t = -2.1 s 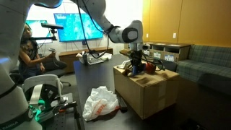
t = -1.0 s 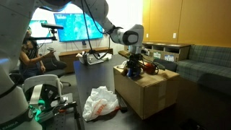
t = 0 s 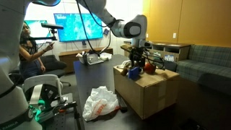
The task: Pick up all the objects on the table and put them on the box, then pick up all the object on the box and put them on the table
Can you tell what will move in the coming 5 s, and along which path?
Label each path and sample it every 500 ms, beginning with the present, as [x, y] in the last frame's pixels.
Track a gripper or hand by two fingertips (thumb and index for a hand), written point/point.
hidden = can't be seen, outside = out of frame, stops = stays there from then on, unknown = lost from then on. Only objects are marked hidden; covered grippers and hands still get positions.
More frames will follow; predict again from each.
brown plush toy: [132, 69] [132, 69] [132, 69] [132, 69] [132, 69] [132, 69] [132, 69] [131, 69] [131, 68] [129, 64] [124, 63]
human hand on the left: [51, 44]/[54, 43] [53, 45]/[57, 44] [54, 48]/[58, 47] [55, 51]/[59, 49] [56, 52]/[59, 51] [56, 52]/[59, 51] [56, 54]/[59, 54] [56, 54]/[58, 56] [55, 48]/[57, 50] [49, 42]/[51, 44] [39, 42]/[41, 43]
gripper: [140, 72]/[133, 67] [134, 64]/[127, 61] [128, 64]/[121, 61] [130, 66]/[123, 64] [135, 69]/[127, 66] [136, 70]/[129, 68] [136, 69]/[128, 67] [136, 72]/[130, 70] [135, 71]/[133, 71] [132, 65]/[130, 65] [127, 65]/[125, 65]

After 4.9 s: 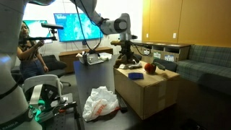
brown plush toy: [125, 60] [120, 72] [120, 93] [118, 109] [117, 116] [115, 124] [114, 126] stops
human hand on the left: [42, 41]/[44, 43] [32, 44]/[35, 45] [28, 50]/[31, 52] [27, 55]/[30, 56] [28, 54]/[31, 56] [29, 53]/[32, 55] [28, 53]/[32, 54] [28, 52]/[31, 54] [27, 53]/[30, 54] [28, 55]/[31, 56] [28, 57]/[31, 58]
gripper: [128, 63]/[126, 63] [123, 75]/[122, 74] [118, 97]/[117, 95] [121, 115]/[121, 113] [127, 121]/[127, 114] [129, 121]/[129, 108] [121, 113]/[121, 102] [109, 104]/[107, 95] [105, 101]/[103, 93] [102, 102]/[101, 95] [101, 105]/[101, 98]

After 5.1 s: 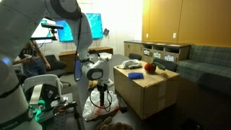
white plastic bag with red print: [100, 104] [100, 102] [101, 101] [100, 99] [98, 93] [99, 86] [101, 75] [108, 66] [117, 58] [126, 51] [134, 51]
dark whiteboard eraser: [122, 104] [122, 104] [121, 104] [120, 103] [118, 103] [117, 103] stops
human hand on the left: [28, 57]/[31, 58] [29, 55]/[32, 56] [30, 53]/[33, 55] [30, 48]/[33, 49] [27, 37]/[31, 38] [26, 30]/[30, 32] [36, 29]/[39, 31] [44, 32]/[47, 34] [50, 36]/[53, 38] [57, 41]/[60, 43] [58, 45]/[61, 47]
human hand on the right: [50, 66]/[49, 69] [50, 67]/[49, 70] [50, 67]/[49, 70] [49, 68]/[48, 71] [49, 68]/[48, 72] [49, 69]/[48, 72] [48, 69]/[47, 72] stops
gripper: [102, 106]/[101, 99] [102, 107]/[101, 100] [100, 105]/[99, 101] [98, 100]/[98, 100] [97, 94]/[97, 93] [95, 87]/[95, 87] [97, 77]/[97, 77] [101, 58]/[101, 58] [110, 49]/[110, 49] [119, 49]/[119, 49] [127, 50]/[127, 50]

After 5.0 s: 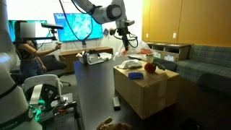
white plastic bag with red print: [134, 51] [135, 58] [136, 59] [137, 60] stops
human hand on the left: [58, 45]/[61, 47] [59, 46]/[61, 48] [56, 43]/[59, 44] [53, 39]/[56, 40] [50, 35]/[53, 36] [51, 36]/[53, 38] [52, 38]/[54, 39] [53, 39]/[55, 41] [55, 41]/[58, 42] [56, 43]/[59, 44] [55, 44]/[57, 45]
human hand on the right: [47, 69]/[45, 72] [47, 69]/[46, 72] [47, 68]/[46, 72] [48, 68]/[47, 71] [48, 68]/[48, 71] [49, 67]/[49, 70] [50, 66]/[49, 69] stops
gripper: [127, 50]/[127, 50] [130, 56]/[130, 56] [130, 57]/[130, 56] [130, 54]/[131, 51] [123, 49]/[125, 47] [109, 51]/[113, 50] [101, 54]/[103, 53] [100, 53]/[100, 53] [101, 47]/[97, 48] [111, 48]/[104, 50] [119, 51]/[110, 53]

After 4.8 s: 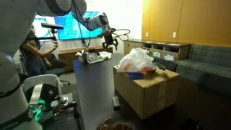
human hand on the left: [56, 44]/[58, 45] [54, 44]/[56, 45] [55, 47]/[57, 49] [55, 49]/[58, 51] [56, 50]/[59, 51] [57, 52]/[60, 53] [57, 53]/[60, 54] [57, 54]/[60, 55] [57, 55]/[60, 56] [57, 55]/[59, 56] [55, 51]/[58, 52]
gripper: [117, 50]/[109, 52] [118, 52]/[109, 55] [117, 54]/[109, 57] [119, 56]/[113, 59] [120, 58]/[114, 61] [123, 59]/[116, 62] [125, 60]/[118, 63] [130, 61]/[123, 65] [131, 63]/[124, 67] [130, 64]/[127, 67] [129, 66]/[129, 66]

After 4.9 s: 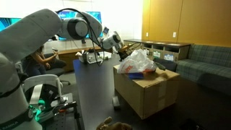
white plastic bag with red print: [137, 62] [137, 62] [134, 61] [130, 63] [127, 65] [125, 66] stops
white cloth: hidden hidden [121, 59] [113, 60] [105, 61] [100, 62] [100, 67] [98, 77] [94, 89] [94, 95] [94, 95]
human hand on the left: [56, 52]/[58, 53] [55, 45]/[57, 46] [54, 40]/[56, 42] [52, 39]/[54, 40] [49, 38]/[52, 39] [48, 38]/[51, 40] [45, 40]/[48, 42] [39, 40]/[42, 41] [38, 37]/[41, 38] [35, 34]/[39, 35] [31, 33]/[35, 34]
gripper: [129, 66]/[129, 66] [127, 62]/[126, 62] [121, 54]/[120, 55] [112, 49]/[112, 49] [104, 47]/[103, 48] [97, 51]/[97, 51] [99, 55]/[98, 55] [96, 63]/[95, 64] [94, 63]/[89, 64] [97, 60]/[86, 60] [98, 67]/[87, 64]

